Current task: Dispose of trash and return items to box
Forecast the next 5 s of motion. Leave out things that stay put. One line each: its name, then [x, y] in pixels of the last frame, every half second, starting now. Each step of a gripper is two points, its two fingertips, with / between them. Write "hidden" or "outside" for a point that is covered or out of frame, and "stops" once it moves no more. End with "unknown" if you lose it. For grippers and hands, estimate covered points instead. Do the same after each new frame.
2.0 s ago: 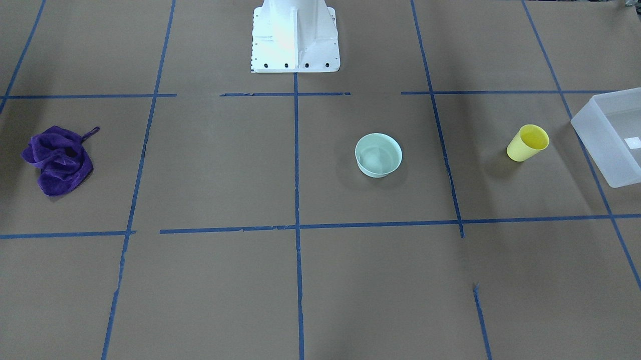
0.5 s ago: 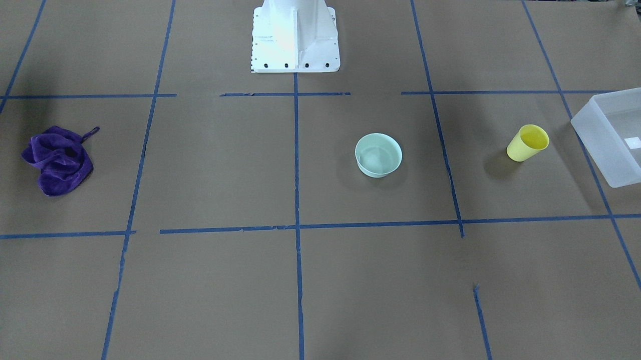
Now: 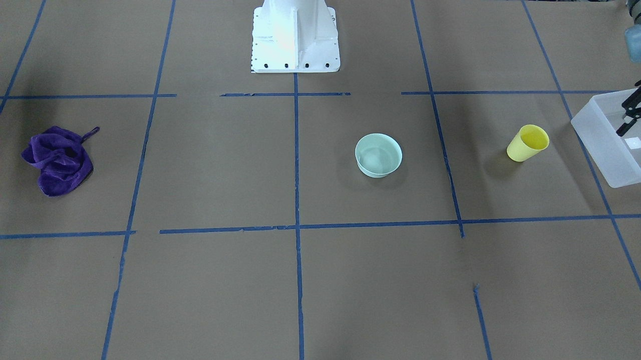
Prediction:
yellow cup: [528, 143] [527, 143] [525, 143] [523, 142] [526, 140] [545, 129] [562, 123] hidden hidden [612, 115] [608, 117]
robot's left gripper: outside/[623, 137] [585, 161]/[548, 149] [564, 155]/[540, 151] [559, 149]/[535, 145] [535, 145]/[533, 145] [542, 135]/[541, 134] [620, 132]/[619, 131] outside outside [634, 126]/[633, 125] [616, 121]/[614, 119]

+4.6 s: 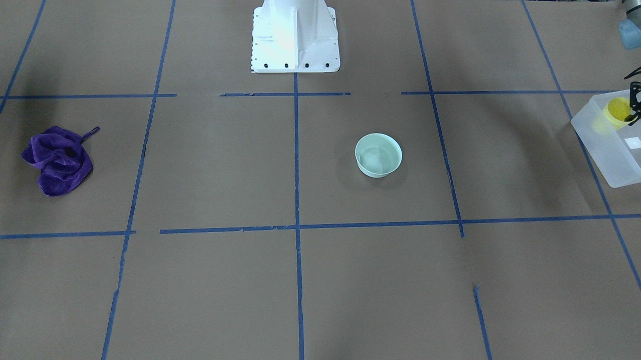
yellow cup: [612, 115] [607, 117] [601, 119] stops
robot's left gripper: [628, 124]/[627, 123] [619, 122]/[611, 117] [636, 132]/[604, 113] outside/[625, 134] outside outside outside outside outside outside outside/[633, 151]
robot's right gripper: outside outside outside [2, 155]/outside [58, 146]/[17, 156] [52, 144]/[20, 152] [48, 149]/[43, 150] [21, 131]/[21, 131] outside outside outside

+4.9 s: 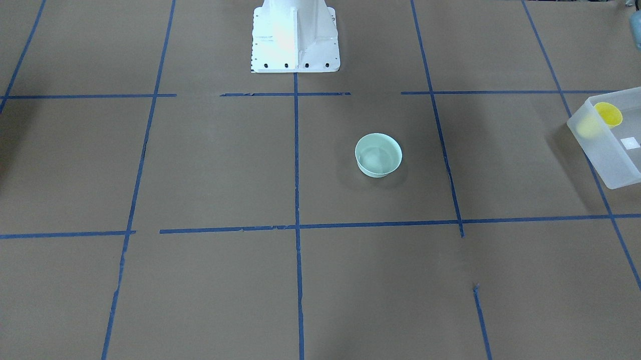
pale green bowl: [379, 155] [379, 155] [379, 155] [379, 155] [379, 152] [379, 148] [402, 143] [546, 139] hidden hidden [640, 119]
robot's left gripper: outside [598, 164]/[554, 154] [474, 149]/[454, 148] [412, 148]/[395, 149] [404, 151]/[390, 153] [394, 150]/[392, 150] [439, 143]/[438, 143] [574, 143]/[573, 143] outside outside outside

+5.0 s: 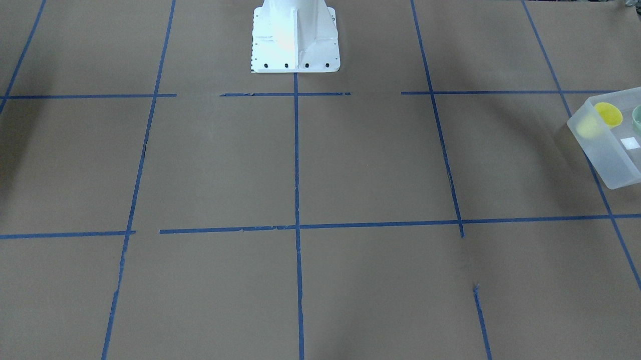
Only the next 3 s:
pale green bowl: [640, 119] [640, 128] [640, 137] [640, 143] stops

